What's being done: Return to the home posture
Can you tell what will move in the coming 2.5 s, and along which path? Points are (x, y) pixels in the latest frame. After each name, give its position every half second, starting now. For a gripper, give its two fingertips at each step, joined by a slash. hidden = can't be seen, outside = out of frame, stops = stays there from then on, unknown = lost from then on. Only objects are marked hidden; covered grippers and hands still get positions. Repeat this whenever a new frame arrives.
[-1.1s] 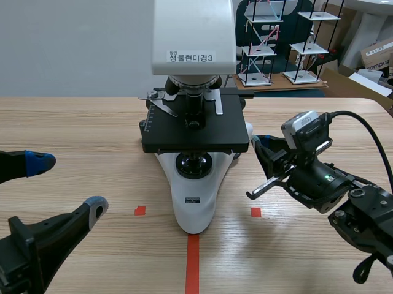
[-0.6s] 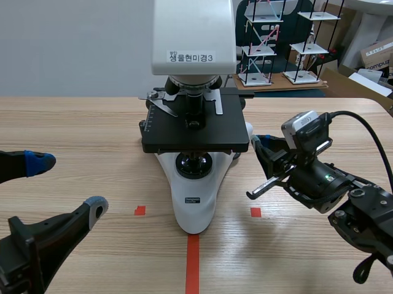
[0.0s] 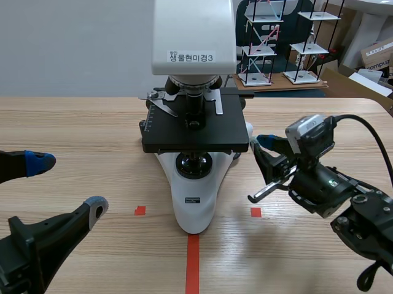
robot's right gripper: (256, 140)/(261, 137) (282, 210)/(327, 172) (293, 195)/(341, 139) stops

